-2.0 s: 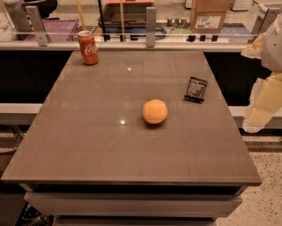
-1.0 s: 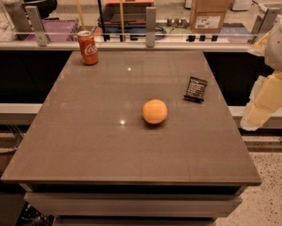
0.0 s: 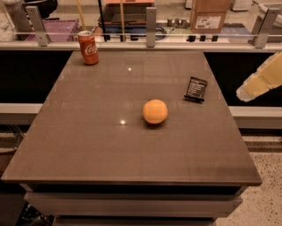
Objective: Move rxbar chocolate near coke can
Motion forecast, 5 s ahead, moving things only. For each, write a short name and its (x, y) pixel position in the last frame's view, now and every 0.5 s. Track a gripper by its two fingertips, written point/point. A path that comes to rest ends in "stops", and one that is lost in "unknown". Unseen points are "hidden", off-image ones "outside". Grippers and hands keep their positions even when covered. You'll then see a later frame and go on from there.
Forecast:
robot gripper: (240, 97)/(280, 49) (241, 81)/(280, 55) (239, 73)/(280, 58) (233, 67)/(280, 59) (221, 54)/(280, 57) (207, 35)/(280, 47) (193, 29)/(271, 46) (189, 35)/(262, 57) (184, 43)/(252, 64) (179, 52)/(243, 70) (173, 60)/(234, 76)

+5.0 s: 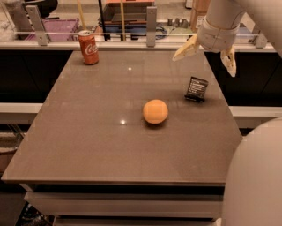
robot gripper: (173, 60)/(234, 76) (169, 66)/(226, 82) (168, 72)/(224, 89) (168, 77)/(223, 96) (169, 83)/(223, 102) (175, 83)/(229, 101) (180, 81)/(235, 96) (178, 77)/(235, 88) (176, 73)/(234, 84) (173, 71)/(230, 83) (170, 72)/(225, 85)

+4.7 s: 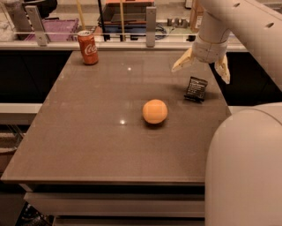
black rxbar chocolate bar: (196, 90) (196, 90) (196, 90) (195, 89) (192, 88) (189, 87) (188, 87) (187, 86) (185, 80) (183, 73) (179, 66)
robot gripper: (172, 71)/(228, 83) (169, 73)/(224, 86) (166, 76)/(220, 89) (166, 79)/(215, 92) (171, 83)/(206, 93) (175, 87)/(198, 93) (177, 89)/(195, 94) (176, 88)/(193, 93) (174, 84)/(193, 88) (171, 79)/(192, 82) (167, 73)/(188, 76)

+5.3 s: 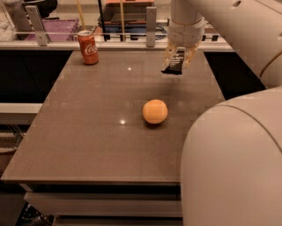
black rxbar chocolate bar: (175, 61) (163, 55) (147, 50) (137, 50) (130, 50) (125, 51) (120, 53) (120, 56) (120, 58) (121, 59) (125, 60)
robot gripper: (163, 68)/(183, 71) (151, 63)/(172, 65) (135, 59)/(156, 59) (125, 59)/(146, 59) (119, 59)/(140, 59) (115, 59)/(135, 60) (111, 60)/(131, 61) (112, 62)/(130, 63) (112, 63)/(130, 64) (114, 64)/(130, 64) (117, 65)/(133, 66)

